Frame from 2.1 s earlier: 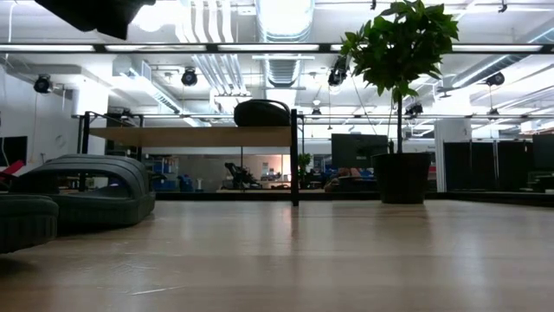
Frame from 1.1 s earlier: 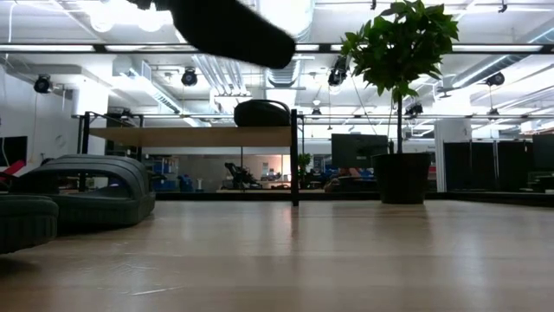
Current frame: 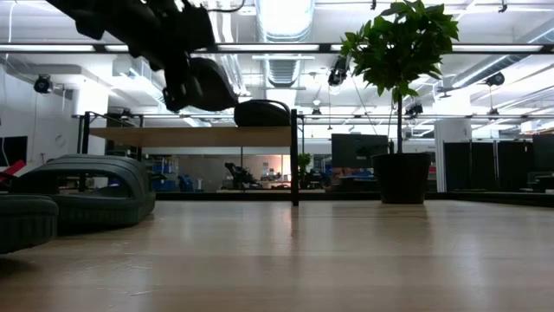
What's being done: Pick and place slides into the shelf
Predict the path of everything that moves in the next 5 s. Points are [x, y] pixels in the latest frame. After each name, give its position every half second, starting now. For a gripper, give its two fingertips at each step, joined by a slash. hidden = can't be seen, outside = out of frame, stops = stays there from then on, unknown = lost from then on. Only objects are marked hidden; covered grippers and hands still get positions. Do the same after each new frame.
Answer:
dark slide sandal: [207, 84] [212, 96] [211, 99] [209, 105] [207, 110] stops
robot's left gripper: [197, 72]/[198, 74] [209, 86]/[209, 88] [211, 89]/[211, 91] [212, 92]/[213, 99] [218, 92]/[220, 108] [221, 81]/[227, 108] [224, 65]/[228, 92] [211, 28]/[205, 30] outside [130, 40]/outside [94, 120]/[60, 93]

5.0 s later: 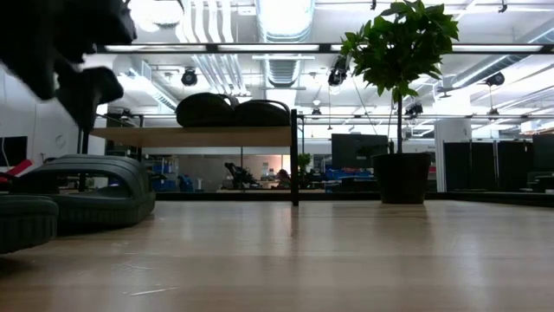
dark slide sandal: [82, 193] [82, 193] [82, 193] [87, 174] [104, 137] [175, 31] [180, 27] [195, 16] [197, 13] [199, 9] [214, 4]
robot's left gripper: [94, 120]/[60, 93] [93, 156]/[61, 139] [89, 175]/[51, 155] [77, 173]/[65, 167] [88, 105]/[87, 105] outside outside outside outside outside outside

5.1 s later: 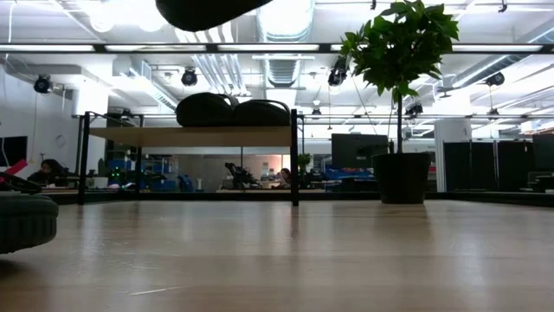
dark slide sandal: [216, 3] hidden hidden hidden hidden hidden [227, 1] [211, 3] [184, 6] [158, 10] [141, 45]
robot's left gripper: outside outside outside outside outside outside outside outside [156, 9]/[157, 12] [123, 6]/[125, 7] [115, 38]/[116, 38]

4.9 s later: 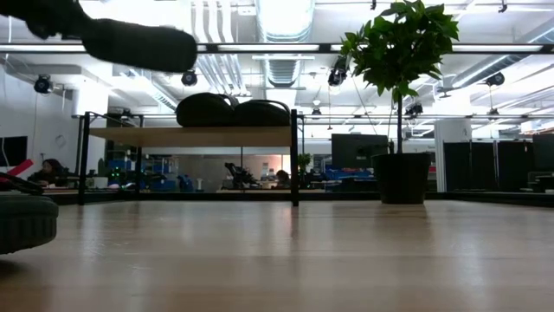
dark slide sandal: [139, 45] [146, 42] [174, 54] [199, 59] [227, 49] [245, 36] [254, 29] [255, 26] [252, 23] [249, 21] [243, 24]
robot's left gripper: [114, 35]/[115, 34] [126, 33]/[128, 35] [145, 45]/[147, 47] [170, 47]/[170, 49] [192, 34]/[192, 36] [212, 18]/[213, 20] [221, 10]/[221, 13] [223, 6]/[224, 8] outside outside outside
robot's right gripper: outside outside outside [306, 5]/outside [300, 21]/[300, 7] [307, 38]/[307, 23] [310, 51]/[310, 37] [306, 45]/[305, 41] [298, 32]/[298, 31] [280, 22]/[280, 20] [266, 54]/[266, 52]

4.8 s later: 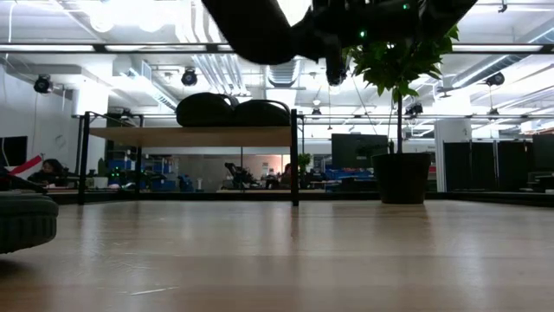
dark slide sandal: [247, 19] [242, 25] [245, 23] [245, 23] [243, 25] [243, 25] [243, 26] [243, 26] [244, 24] [231, 23] [208, 23]
robot's right gripper: [268, 47]/[268, 45] [267, 46]/[267, 44] [268, 50]/[268, 48] [267, 46]/[267, 44] [268, 50]/[268, 48] [269, 55]/[269, 53] [269, 55]/[269, 53] [269, 52]/[269, 50] [267, 48]/[268, 46] [273, 52]/[277, 45] [285, 31]/[290, 28]

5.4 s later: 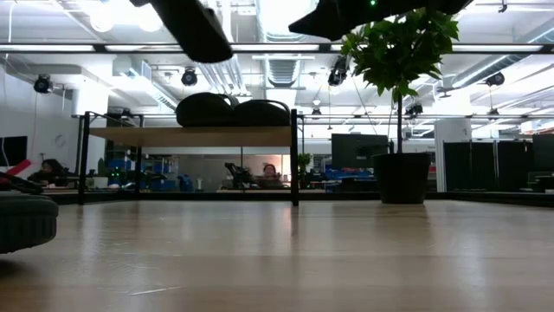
dark slide sandal: [190, 23] [157, 65] [140, 90] [130, 101] [123, 104] [119, 105] [115, 106] [114, 107] [115, 107] [113, 109] [111, 111]
robot's left gripper: [176, 1]/[177, 3] [141, 52]/[141, 55] [128, 81]/[128, 83] [118, 92]/[117, 94] [110, 101]/[106, 108] [103, 106]/[97, 113] [115, 94]/[99, 107] [125, 78]/[111, 88] [131, 69]/[121, 84] [140, 79]/[129, 94] [142, 95]/[131, 106]
robot's right gripper: [289, 30]/[294, 28] [290, 40]/[294, 37] [291, 42]/[294, 40] [291, 42]/[294, 40] [291, 42]/[294, 39] [291, 42]/[294, 39] [291, 42]/[294, 39] [291, 42]/[294, 40] [291, 42]/[294, 40] [291, 43]/[294, 41] [292, 47]/[295, 45]

